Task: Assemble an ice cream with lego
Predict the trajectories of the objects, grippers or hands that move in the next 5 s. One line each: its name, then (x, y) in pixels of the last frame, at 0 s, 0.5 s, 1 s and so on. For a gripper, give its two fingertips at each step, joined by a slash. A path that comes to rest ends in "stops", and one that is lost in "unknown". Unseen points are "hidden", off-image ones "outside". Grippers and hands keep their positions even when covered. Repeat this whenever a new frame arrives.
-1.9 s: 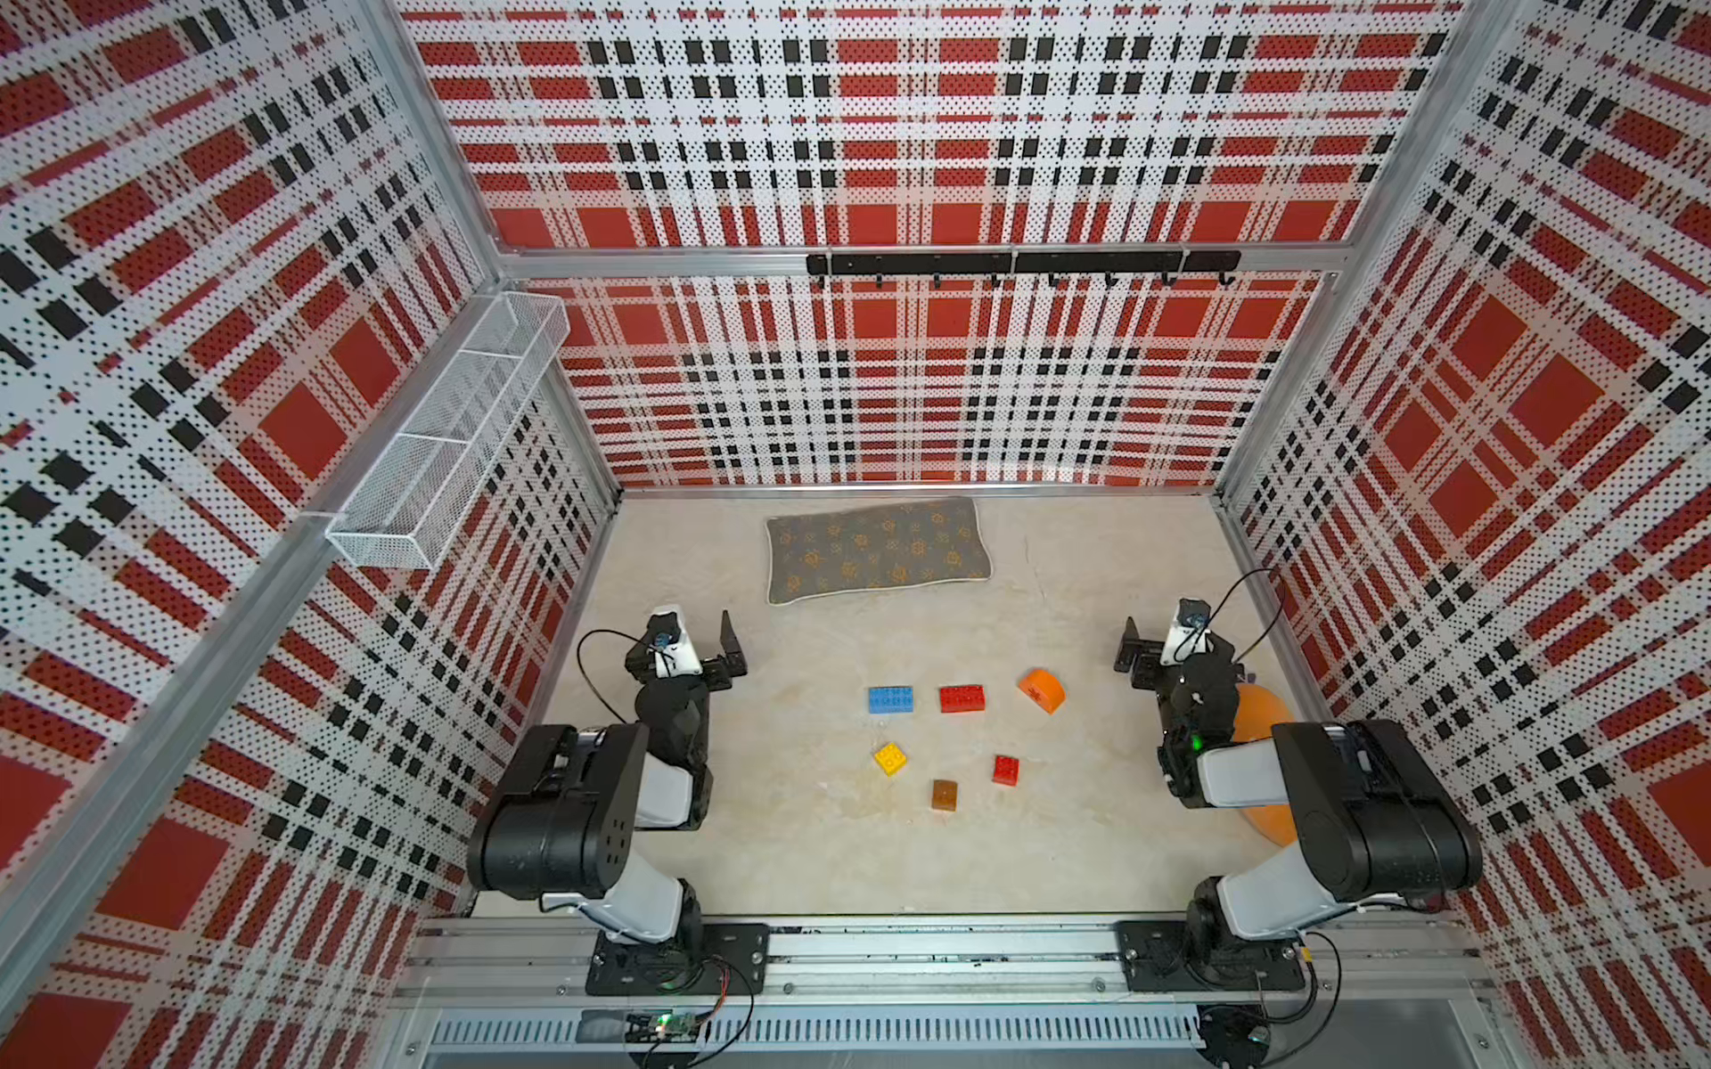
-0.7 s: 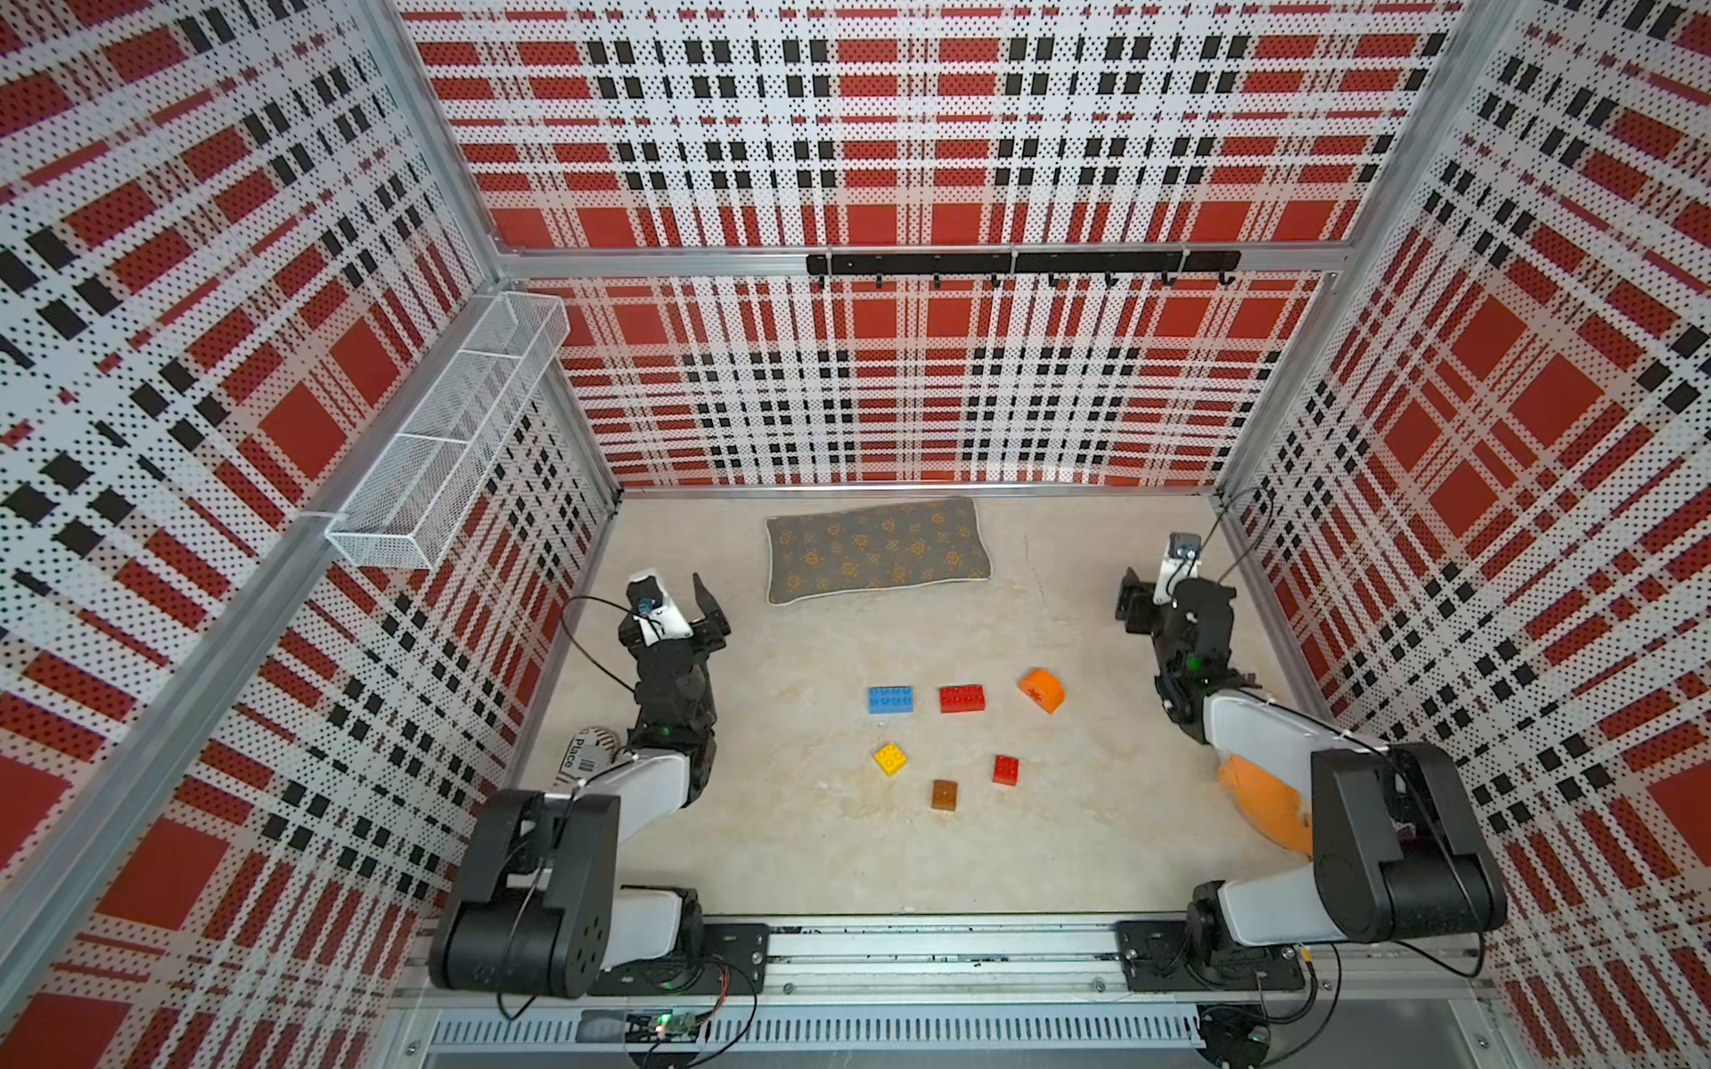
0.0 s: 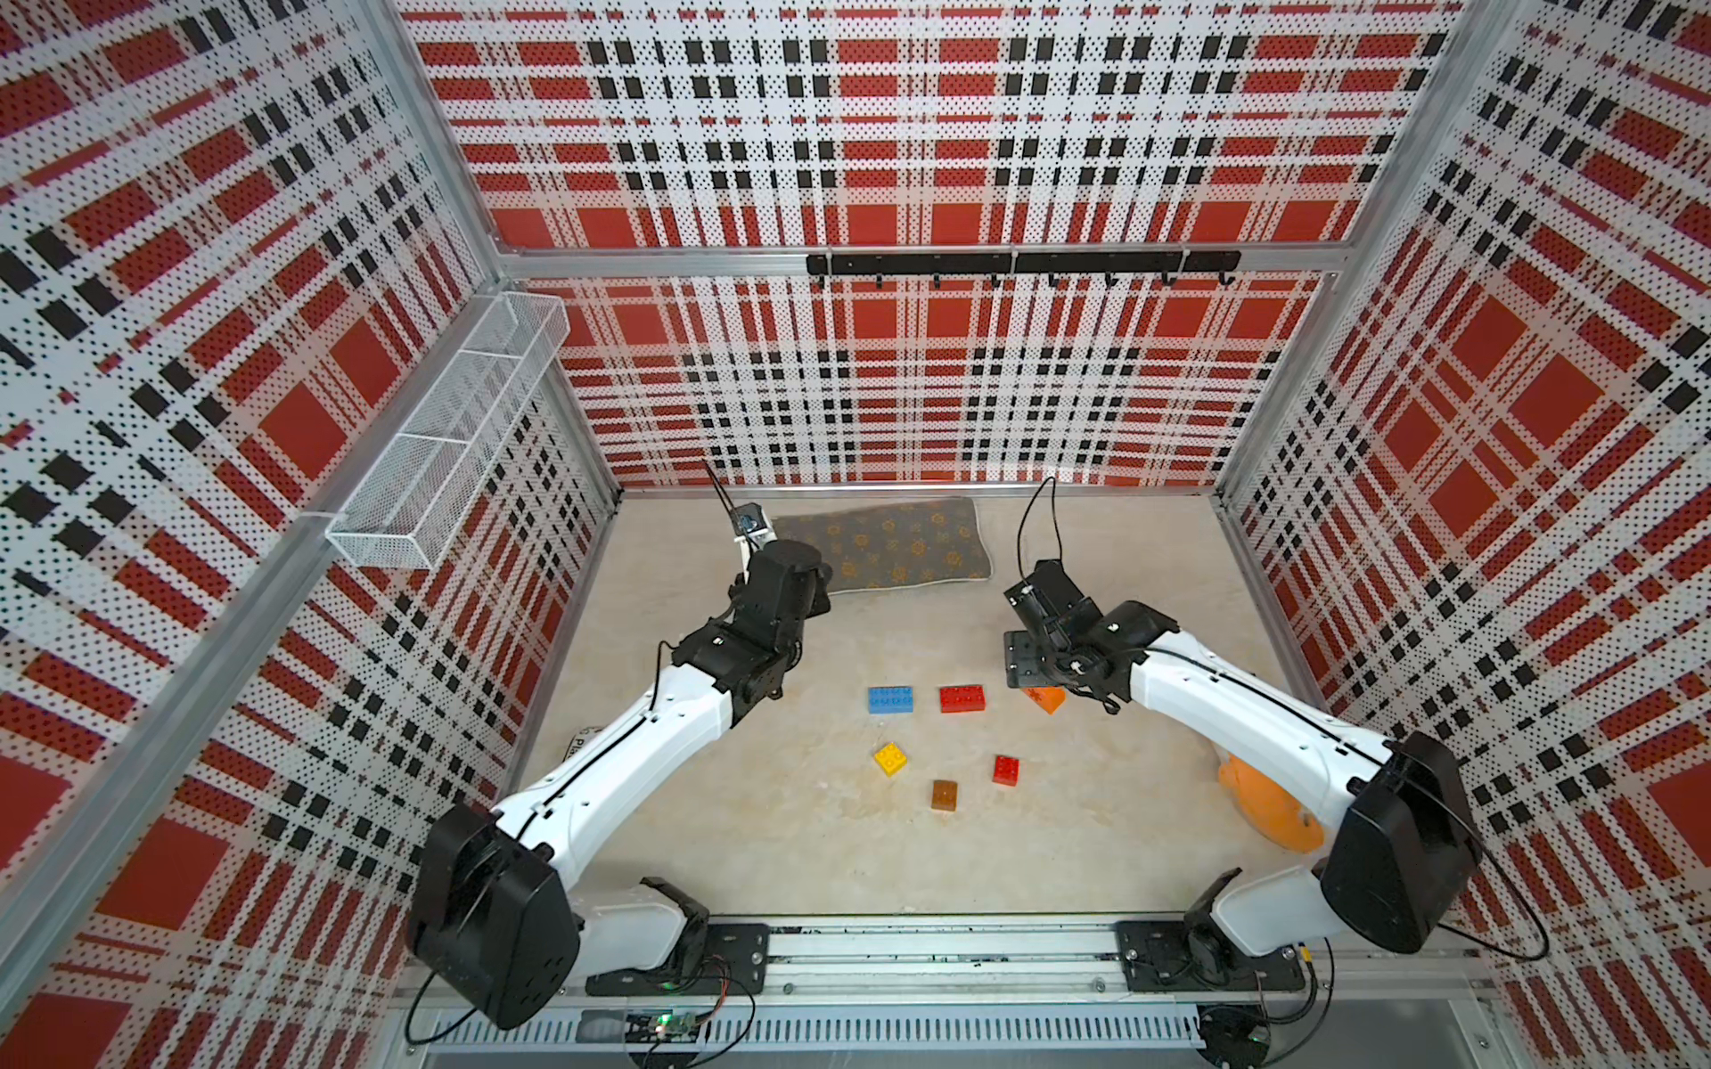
robot's left gripper: (767, 570)/(800, 559) (804, 634)/(833, 627) (814, 641)/(843, 636) (816, 644)/(844, 640) (816, 644)/(844, 640) (819, 650)/(846, 646) (810, 653)/(836, 648) (800, 650)/(825, 644) stops
robot's right gripper: (1014, 659)/(1067, 656) (984, 743)/(1031, 744) (990, 760)/(1030, 765) (991, 766)/(1022, 770) (994, 767)/(1018, 769) (971, 742)/(992, 736) (960, 756)/(971, 736) (948, 781)/(953, 757) (943, 800)/(946, 776) stops

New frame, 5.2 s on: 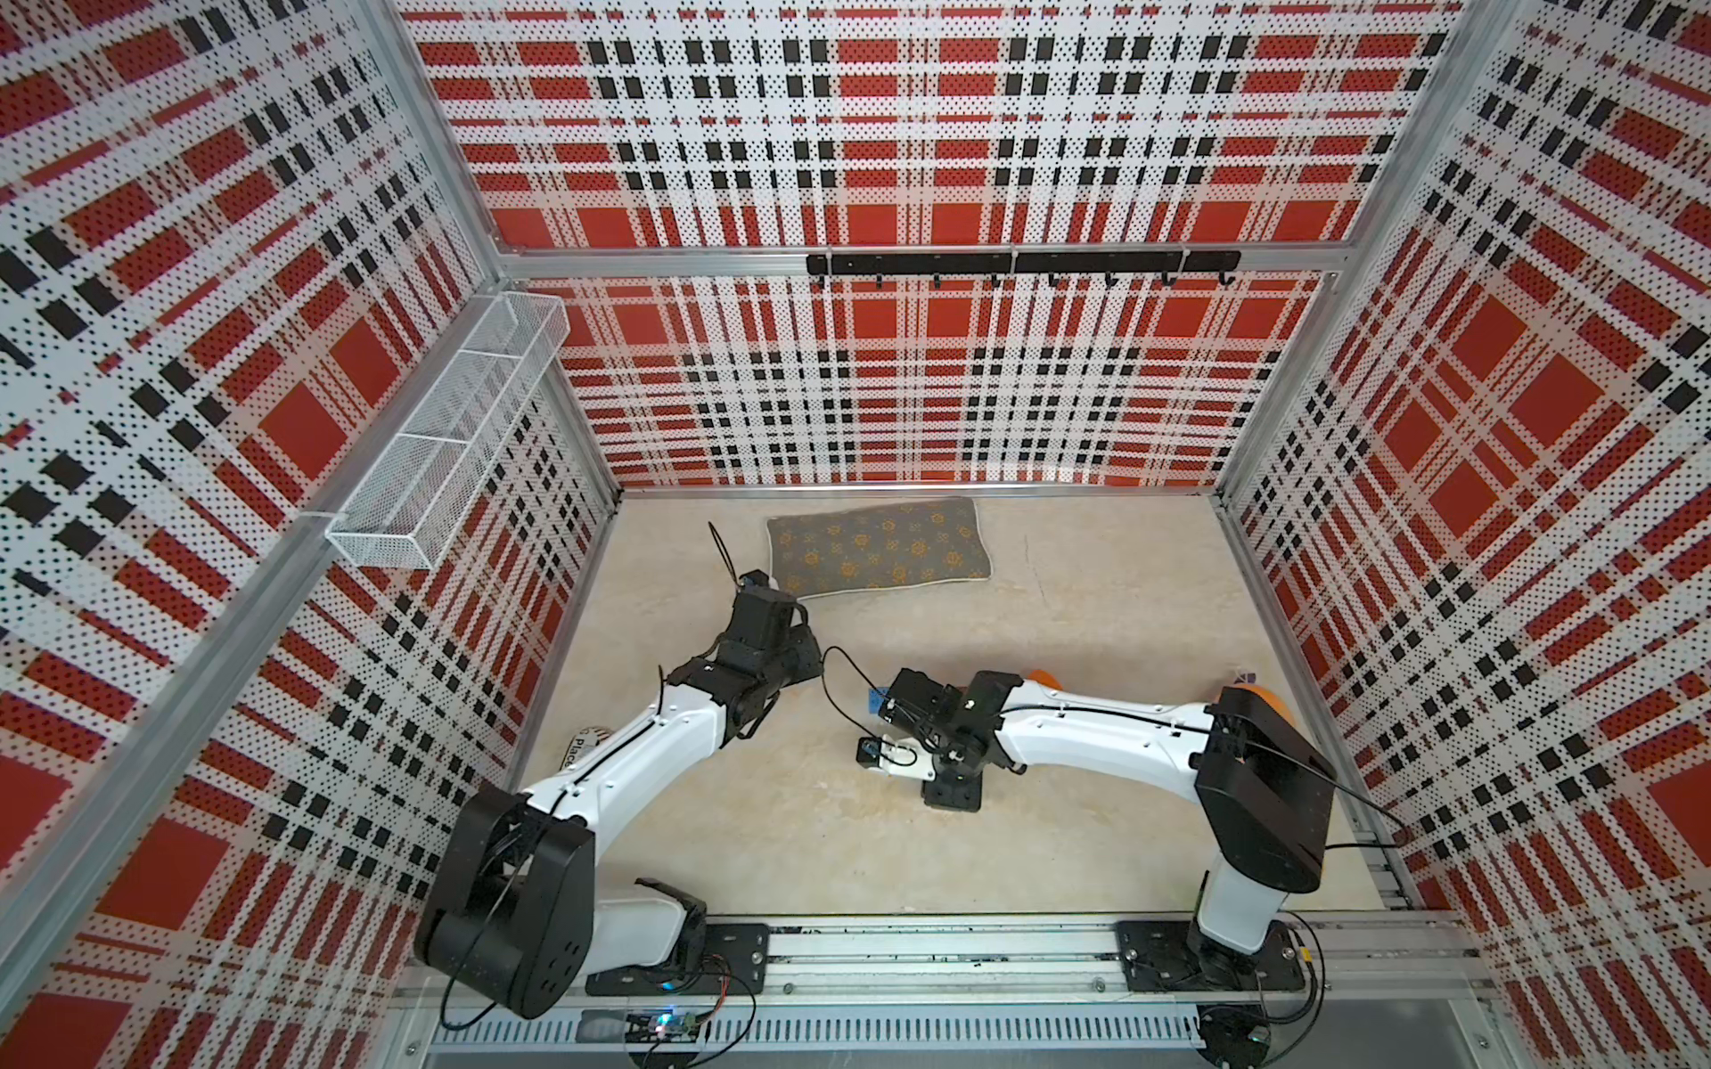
robot's left gripper: (790, 650)/(814, 642) (790, 650)/(814, 642) (790, 650)/(814, 642) (790, 650)/(814, 642) (790, 650)/(814, 642) (790, 650)/(814, 642) (790, 653)/(815, 645) (791, 654)/(816, 646) (792, 654)/(817, 646) (812, 662)/(834, 657) (875, 709)/(895, 713)
robot's right gripper: (941, 797)/(942, 773) (940, 796)/(941, 772) (945, 803)/(947, 779) (944, 803)/(945, 779) (942, 801)/(944, 777) (942, 802)/(944, 778) (941, 805)/(943, 781) (939, 804)/(941, 780) (938, 798)/(942, 772) (936, 798)/(942, 760) (984, 707)/(1009, 679)

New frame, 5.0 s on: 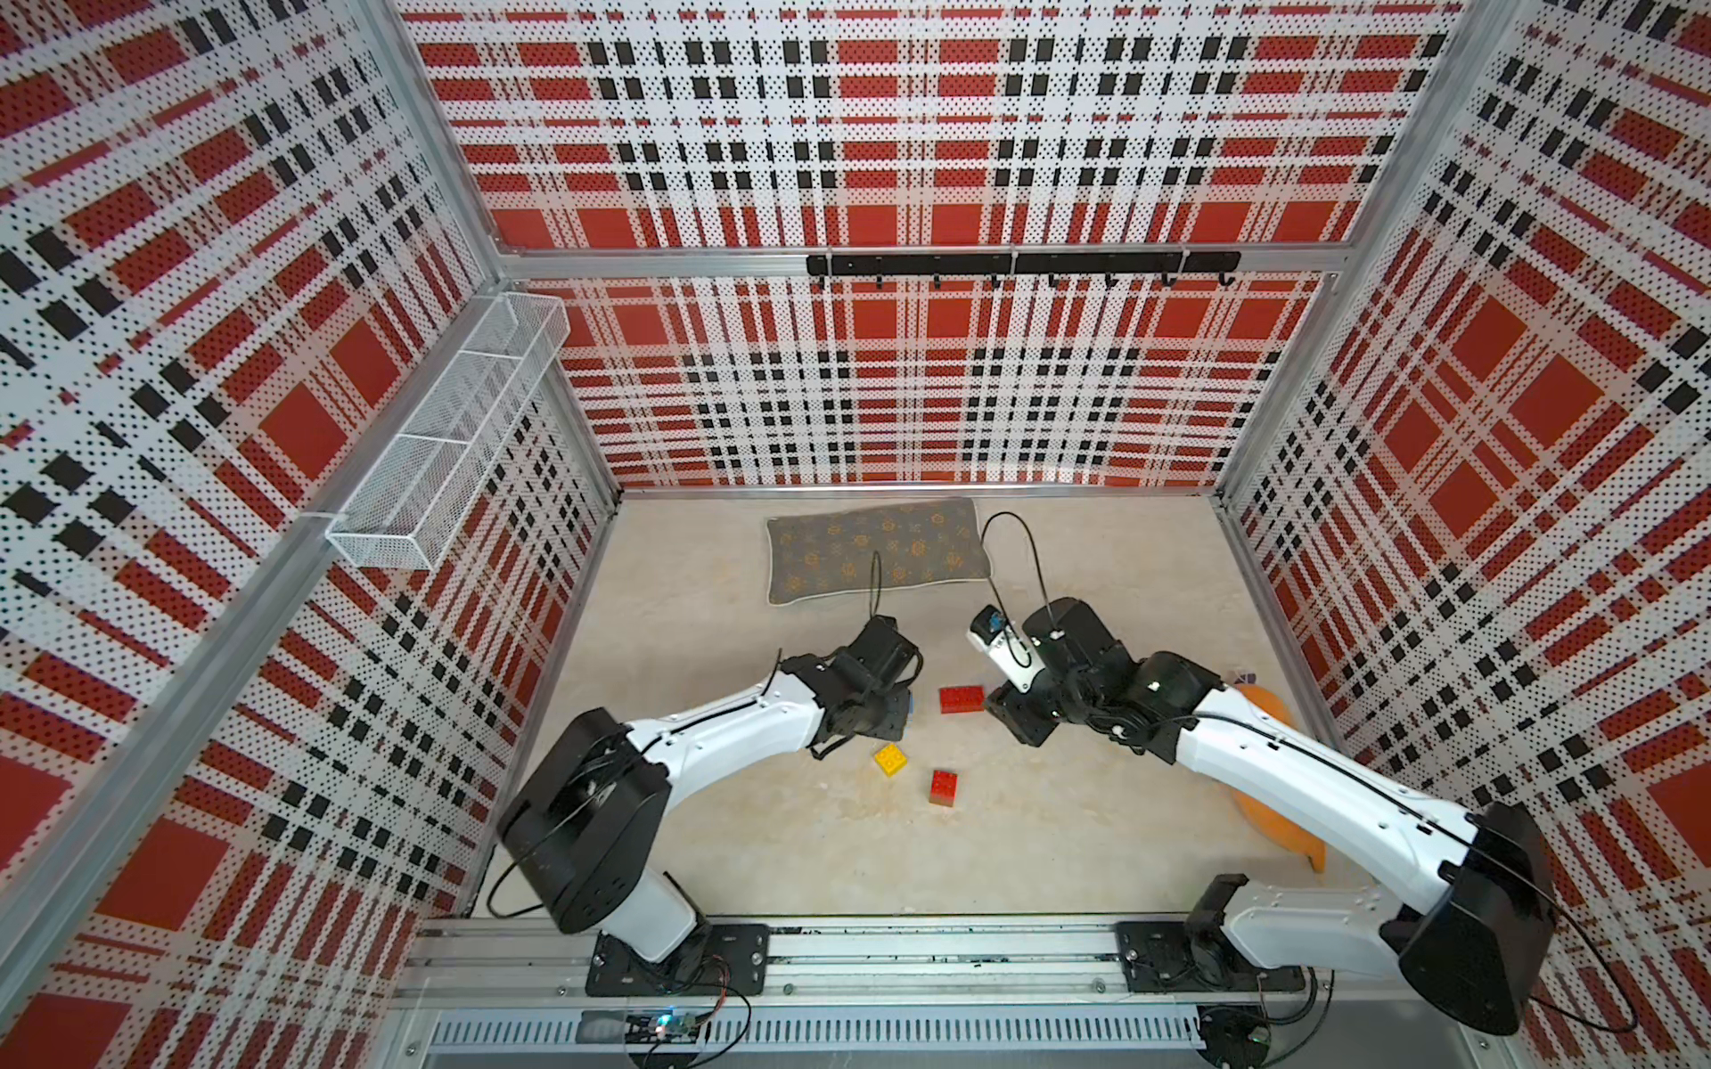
robot's left gripper: (875, 708)/(894, 713) (875, 749)/(893, 760) (876, 727)/(922, 746) (855, 784)/(889, 775) (862, 787)/(894, 773) (858, 780)/(888, 765) (861, 775)/(888, 763) (846, 774)/(880, 762) stops

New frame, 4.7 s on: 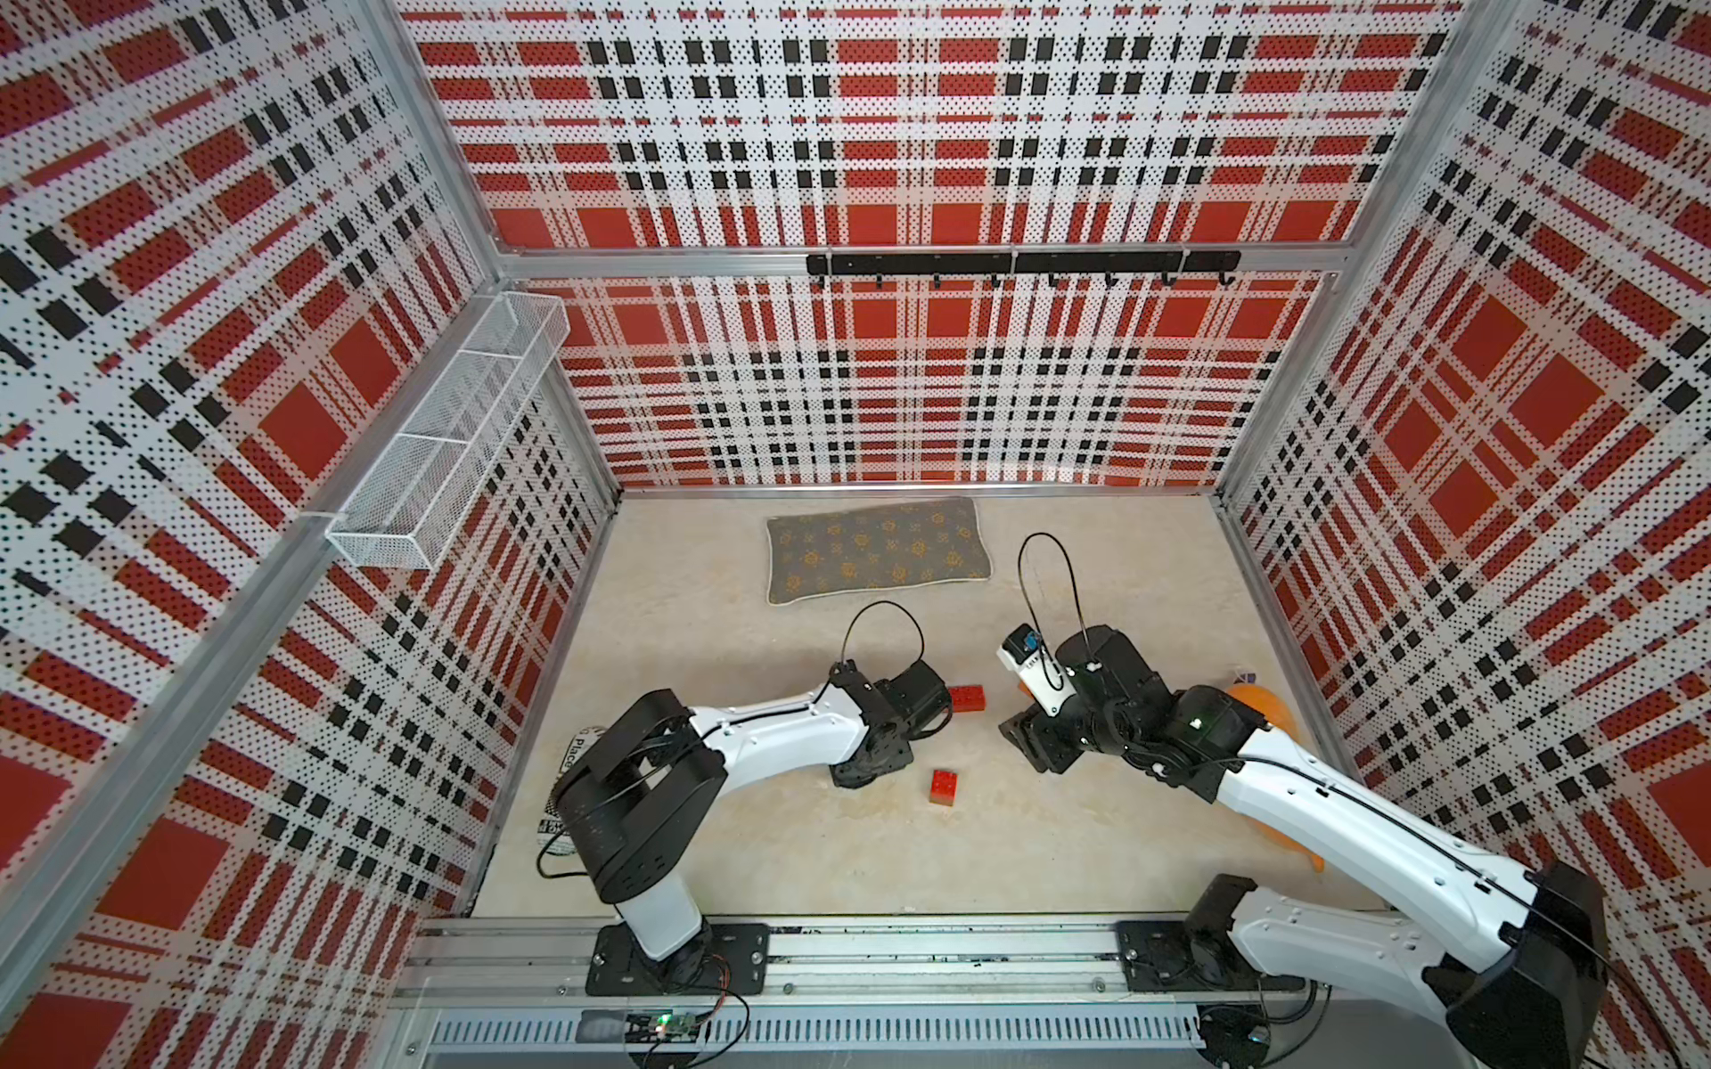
robot's left gripper: (850, 762)/(878, 753) (853, 762)/(875, 755) (861, 750)/(884, 747) (914, 733)/(939, 738) (940, 771)/(963, 781) stops
robot's right gripper: (1002, 731)/(1035, 700) (1002, 731)/(1035, 701) (1011, 720)/(1047, 691) (1056, 684)/(1097, 667) stops

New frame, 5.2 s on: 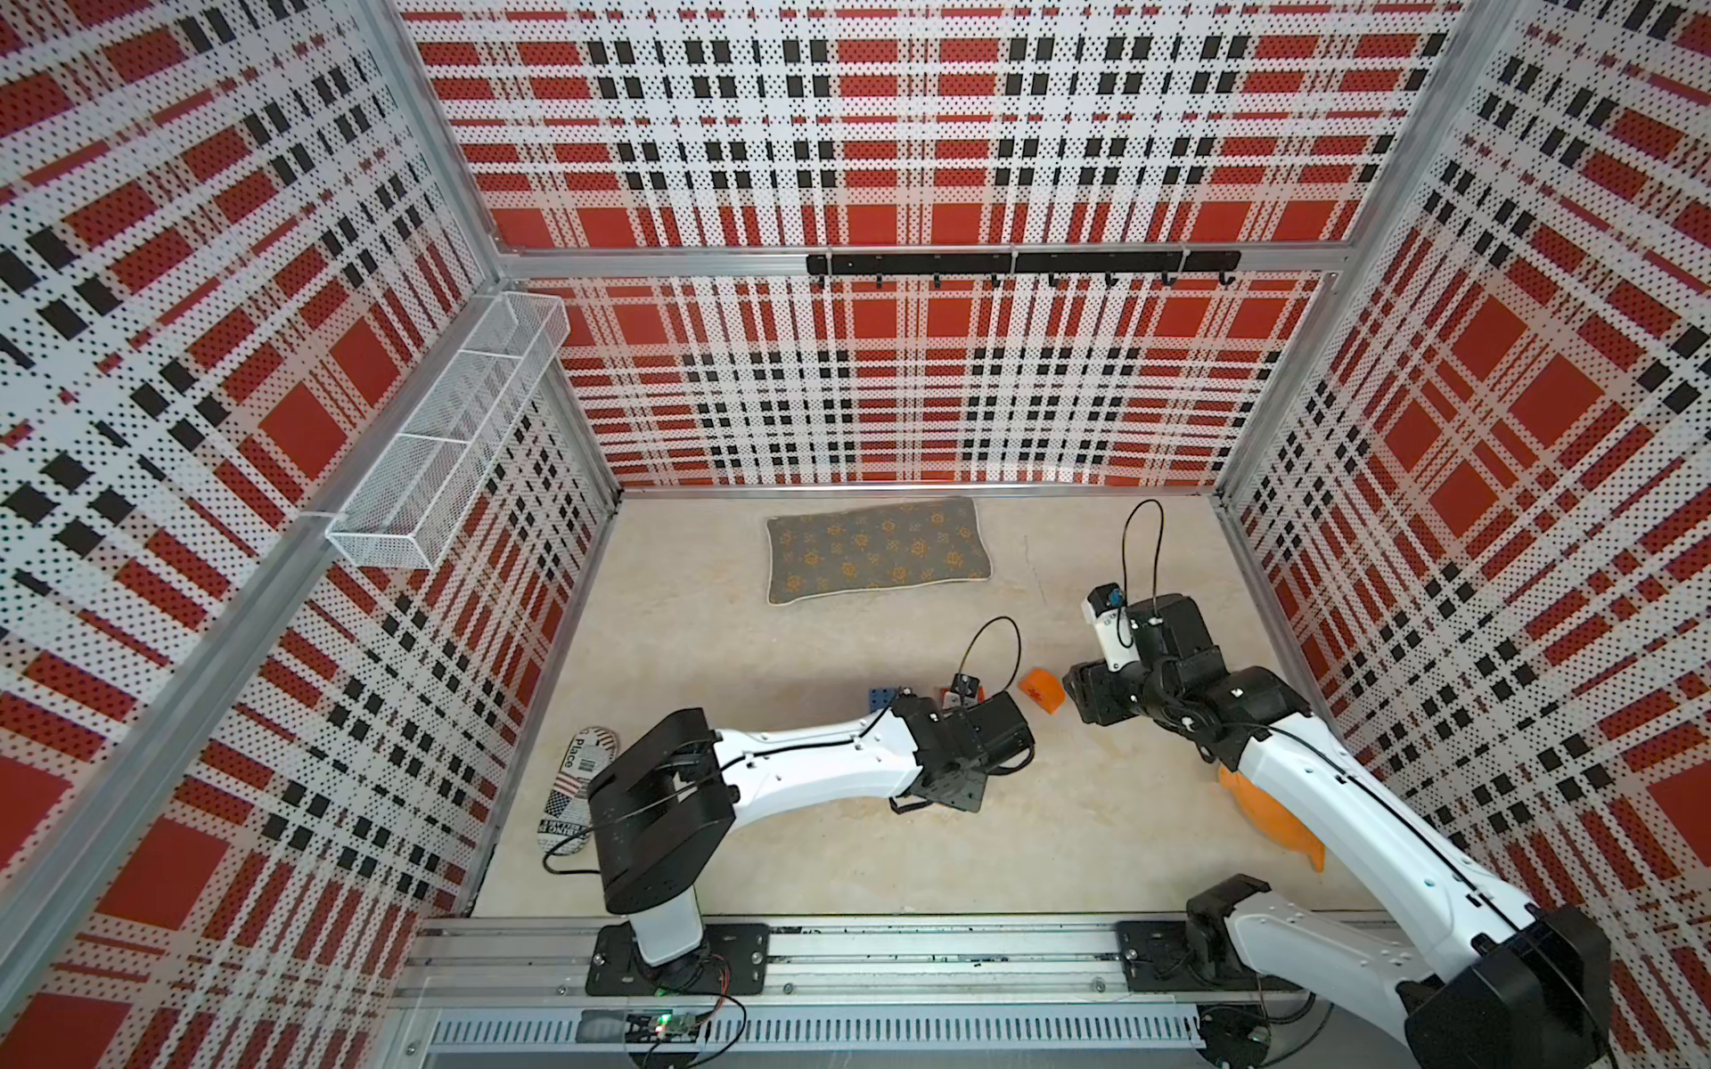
robot's left gripper: (934, 773)/(957, 781) (934, 774)/(958, 782) (936, 769)/(960, 774) (923, 778)/(952, 782) (915, 780)/(950, 784) (900, 769)/(937, 771) (896, 753)/(939, 756) (883, 646)/(922, 643) (849, 625)/(885, 620) stops
robot's right gripper: (1066, 683)/(1107, 671) (1066, 683)/(1107, 671) (1065, 683)/(1107, 671) (1064, 684)/(1104, 672) (1064, 684)/(1105, 671) (1063, 684)/(1105, 671) (1057, 687)/(1096, 672) (988, 688)/(1007, 651) (974, 709)/(973, 668) (958, 710)/(955, 670) (958, 712)/(955, 673)

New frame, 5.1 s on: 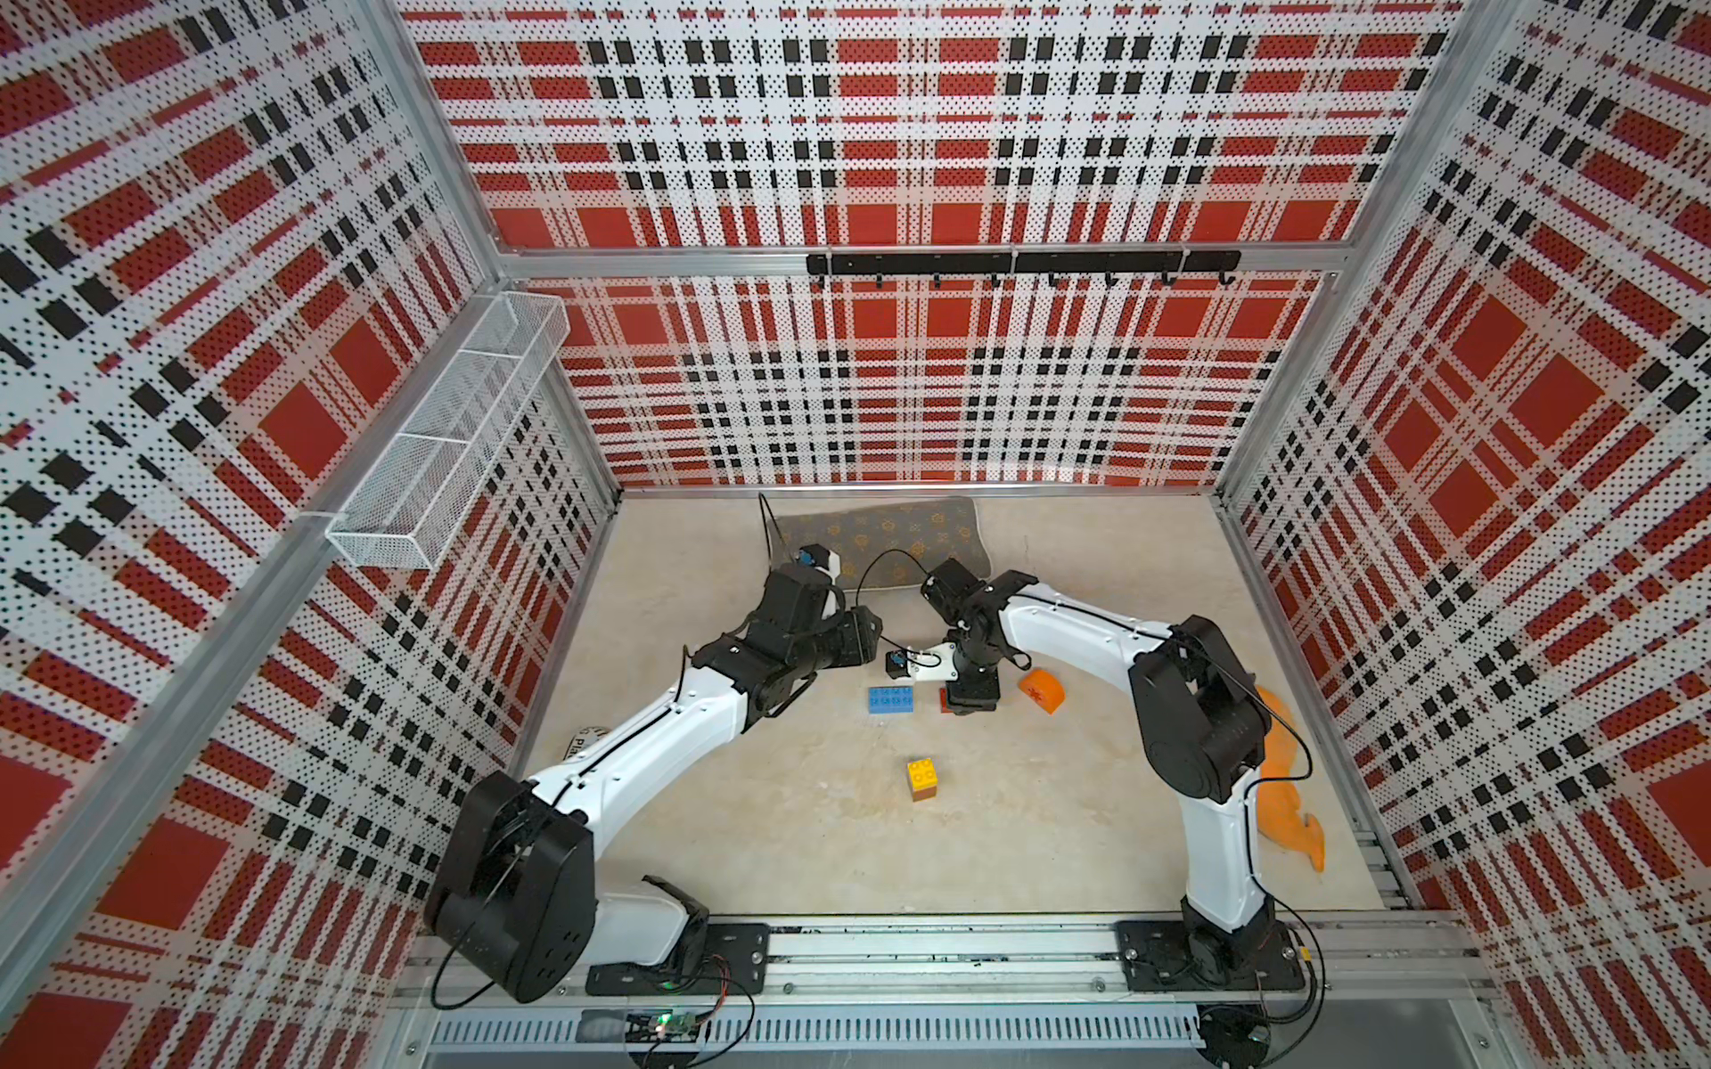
long red brick: (960, 698) (960, 698) (960, 698) (946, 726) (932, 755) (927, 768) stops
robot's left gripper: (845, 629)/(881, 625) (845, 629)/(880, 625) (843, 628)/(878, 624) (782, 636)/(814, 623) stops
robot's right gripper: (958, 713)/(955, 675) (958, 711)/(956, 683) (956, 706)/(955, 687) (943, 715)/(939, 693) (929, 767)/(920, 744) (927, 776)/(918, 753) stops

